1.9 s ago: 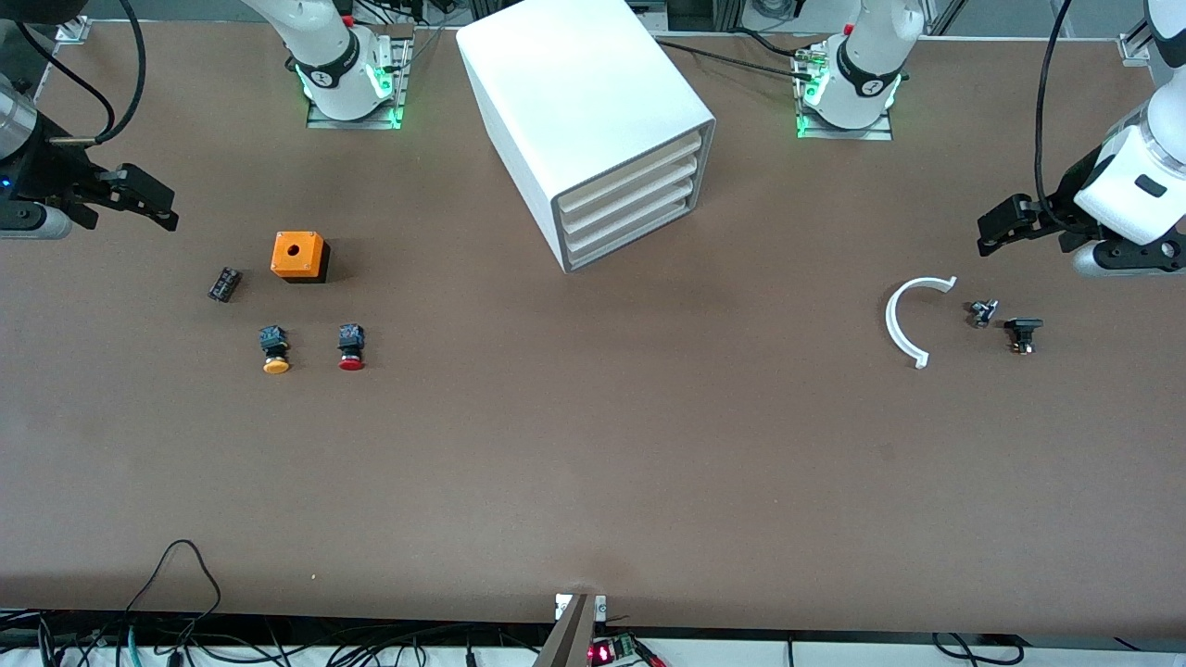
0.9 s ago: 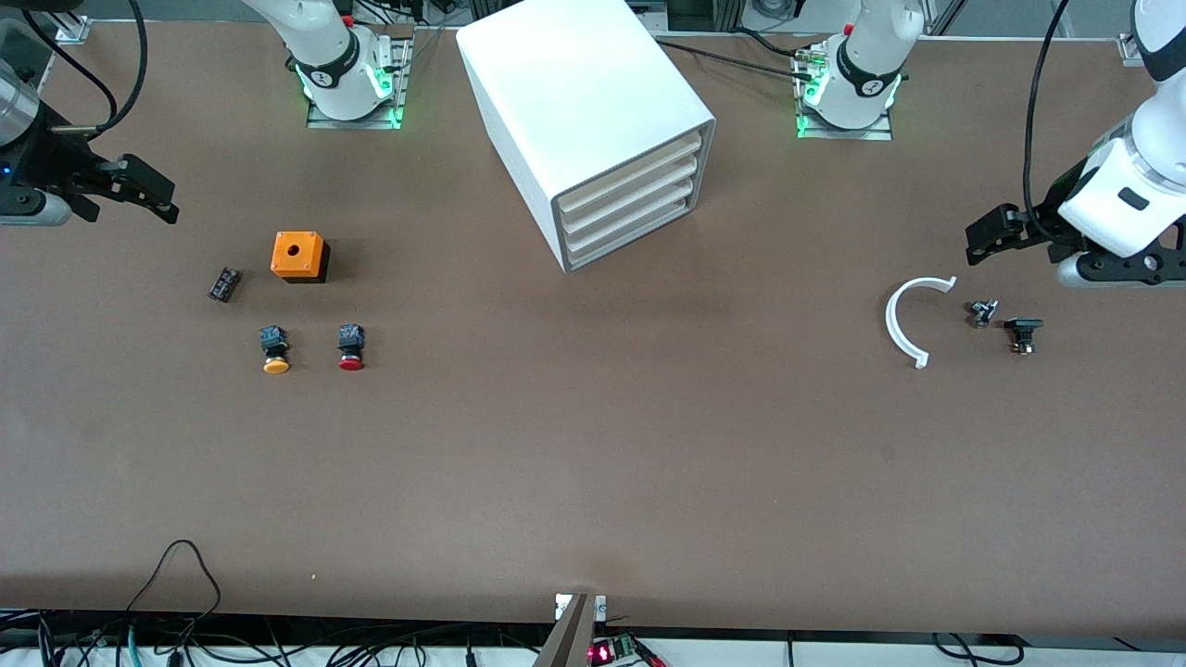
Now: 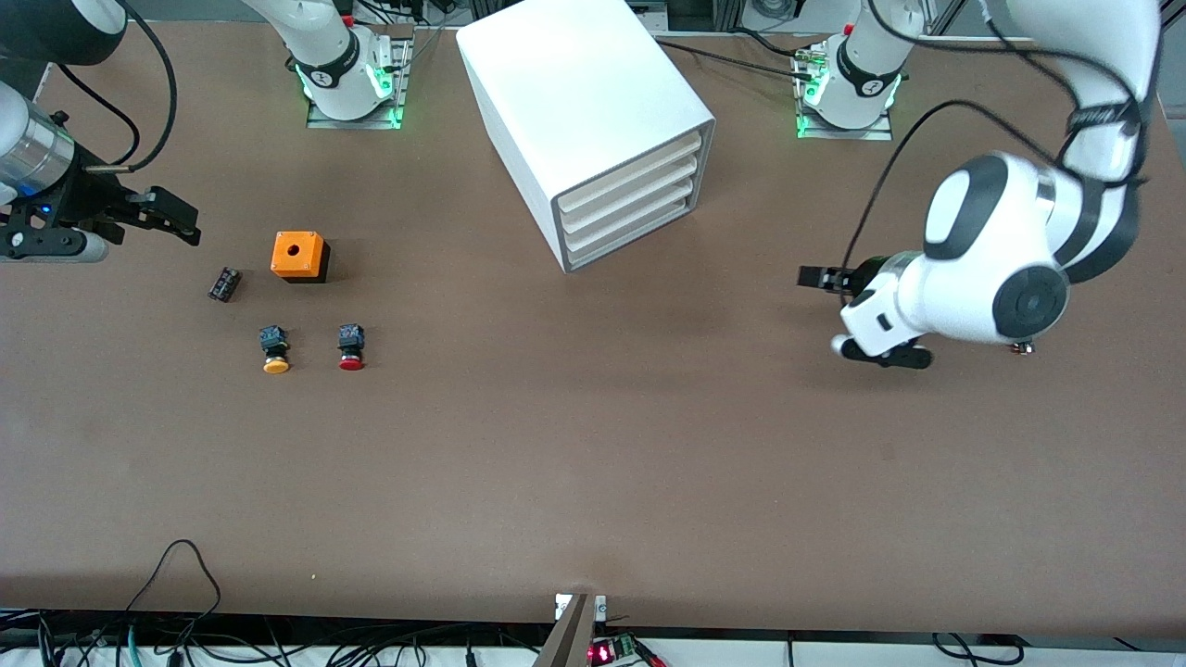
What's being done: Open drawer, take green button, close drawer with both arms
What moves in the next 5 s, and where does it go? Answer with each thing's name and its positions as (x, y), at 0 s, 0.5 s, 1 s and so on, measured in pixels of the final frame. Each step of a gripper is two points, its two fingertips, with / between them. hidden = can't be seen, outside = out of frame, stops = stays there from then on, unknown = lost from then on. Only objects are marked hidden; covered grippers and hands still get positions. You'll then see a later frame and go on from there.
white drawer: (599, 180) (599, 180) (599, 180) (599, 180) (599, 180) (599, 180) (618, 201) (649, 239) (660, 255) (665, 263) (665, 263)
green push button: hidden hidden hidden hidden hidden hidden hidden (649, 238) (660, 257) (665, 267) (665, 267)
robot's left gripper: (806, 276)/(860, 284) (720, 261)/(752, 267) (679, 217)/(696, 234) (664, 206)/(676, 226) (646, 201)/(656, 218) (642, 200)/(645, 206) (655, 217)/(656, 220) (705, 281)/(706, 284) (729, 310)/(733, 321) (820, 340)/(847, 381) (945, 302)/(1000, 345)
robot's right gripper: (123, 237)/(193, 239) (132, 244)/(201, 246) (192, 262)/(260, 257) (210, 274)/(277, 268) (295, 307)/(358, 292) (333, 321)/(395, 302) (390, 319)/(450, 293) (443, 323)/(496, 288) (533, 320)/(574, 273) (573, 316)/(598, 262) (625, 301)/(638, 248)

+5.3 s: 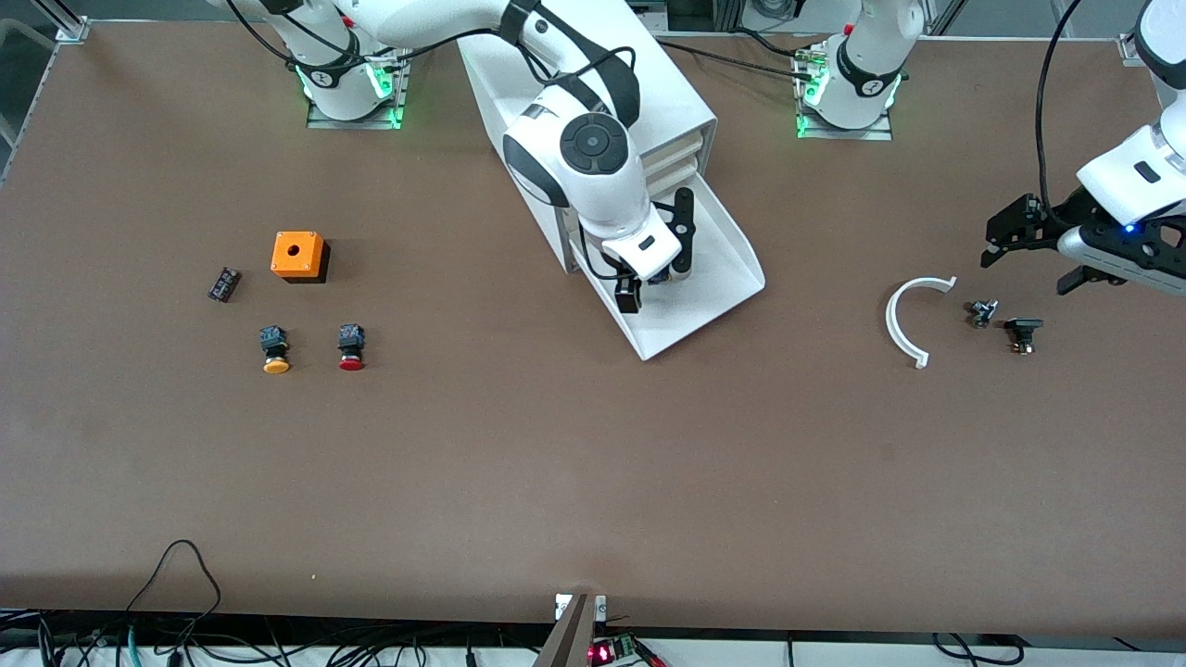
green push button: (665, 267) (665, 267) (665, 267) (665, 267) (665, 267) (665, 267) (669, 266) (681, 263) (663, 292) (552, 355) (451, 363)
robot's left gripper: (985, 264)/(1055, 288) (997, 255)/(1072, 263) (998, 257)/(1073, 263) (991, 260)/(1065, 267) (996, 266)/(1071, 273) (996, 267)/(1072, 274) (997, 267)/(1072, 274) (986, 269)/(1060, 277) (980, 274)/(1053, 282) (922, 327)/(986, 333) (763, 373)/(813, 364)
robot's right gripper: (633, 305)/(637, 255) (647, 295)/(640, 249) (649, 301)/(642, 256) (648, 300)/(642, 255) (654, 293)/(646, 248) (655, 288)/(649, 255) (657, 280)/(653, 260) (672, 275)/(668, 255) (646, 304)/(653, 282) (534, 355)/(556, 338) (425, 351)/(450, 346)

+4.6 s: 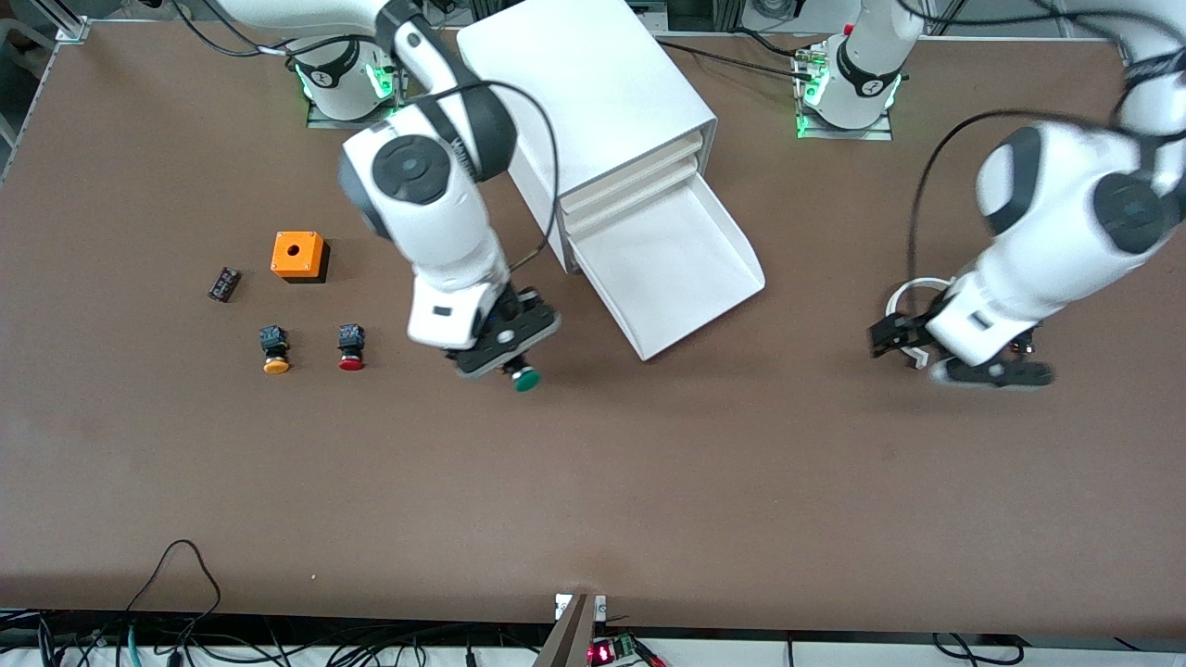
white drawer: (665, 263) (665, 263) (663, 260) (632, 224) (609, 193) (599, 180) stops
green push button: (521, 372) (434, 360) (426, 346) stops
robot's left gripper: (873, 352)/(933, 355) (739, 369)/(787, 357) (702, 350)/(746, 332) (652, 304)/(698, 293) (625, 257)/(671, 253) (623, 252)/(669, 248) (616, 246)/(663, 243) (714, 322)/(762, 305) (833, 308)/(893, 293) (968, 264)/(1042, 262) (993, 255)/(1068, 257)
robot's right gripper: (493, 364)/(517, 350) (414, 344)/(439, 341) (411, 333)/(433, 333) (412, 331)/(436, 332) (386, 334)/(436, 336) (339, 327)/(398, 338) (219, 310)/(286, 330) (118, 284)/(191, 295) (111, 245)/(181, 248) (110, 245)/(182, 248) (99, 239)/(172, 242)

